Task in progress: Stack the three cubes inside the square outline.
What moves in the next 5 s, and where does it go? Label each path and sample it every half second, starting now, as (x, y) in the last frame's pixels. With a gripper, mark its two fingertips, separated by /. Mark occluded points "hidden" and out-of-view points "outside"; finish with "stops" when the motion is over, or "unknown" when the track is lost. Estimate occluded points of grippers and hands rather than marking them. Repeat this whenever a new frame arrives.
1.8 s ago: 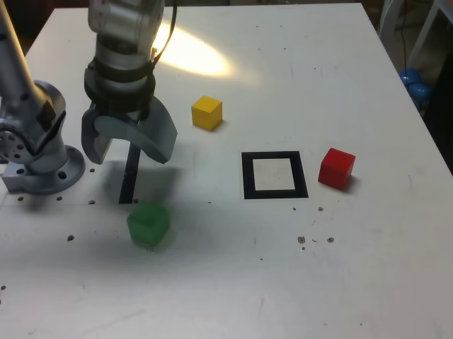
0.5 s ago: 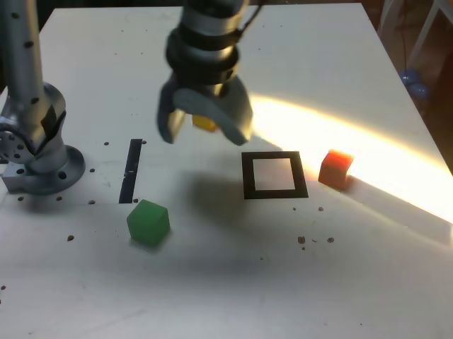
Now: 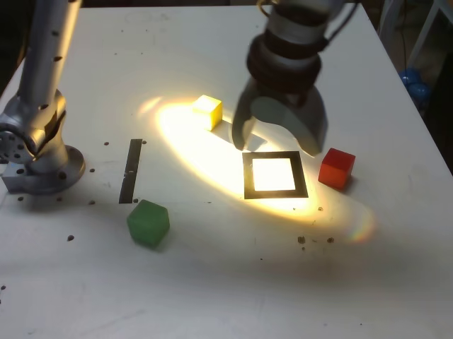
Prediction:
red cube: (337, 168) (337, 168) (337, 168) (337, 168) (317, 159) (295, 151) (277, 162) (273, 167) stops
gripper: (306, 163)/(246, 141) (353, 176)/(295, 150) (353, 205)/(308, 181) (333, 187)/(315, 178) (327, 186)/(310, 177) (298, 169)/(279, 164) (279, 180)/(260, 176) (308, 188)/(252, 176) (303, 157)/(244, 149) (246, 112)/(192, 109) (226, 121)/(174, 109)

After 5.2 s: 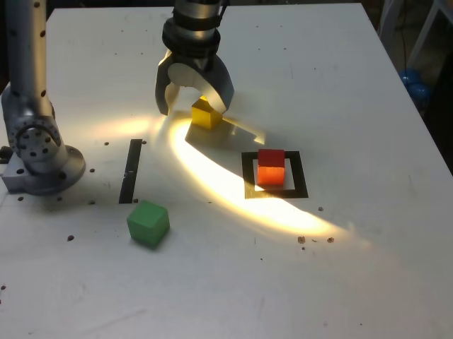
yellow cube: (207, 113) (203, 112) (200, 112) (201, 109) (218, 94) (238, 109) (259, 130) (269, 143) (272, 148) stops
gripper: (223, 125)/(173, 110) (220, 132)/(177, 113) (205, 125)/(185, 117) (206, 126)/(186, 118) (227, 111)/(206, 103) (271, 129)/(247, 122) (277, 151)/(253, 144) (307, 167)/(254, 151) (310, 165)/(250, 146) (267, 141)/(204, 119) (203, 175)/(143, 144)

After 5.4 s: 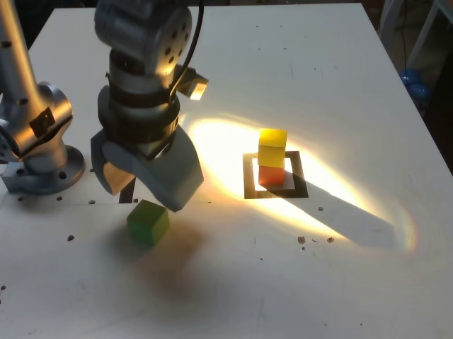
green cube: (148, 223) (148, 223) (148, 223) (147, 215) (172, 164) (209, 121) (252, 108) (265, 112) (270, 119) (276, 125) (277, 126)
gripper: (186, 217)/(128, 185) (170, 247)/(123, 216) (144, 236)/(128, 226) (148, 234)/(132, 225) (177, 185)/(159, 176) (215, 131)/(196, 124) (261, 125)/(242, 120) (275, 130)/(256, 125) (301, 142)/(256, 128) (315, 147)/(252, 125) (284, 110)/(218, 91)

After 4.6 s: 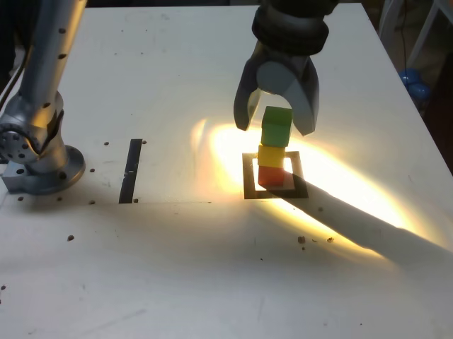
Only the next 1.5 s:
gripper: (314, 144)/(250, 123) (272, 105)/(205, 86) (214, 131)/(150, 113) (185, 166)/(124, 151)

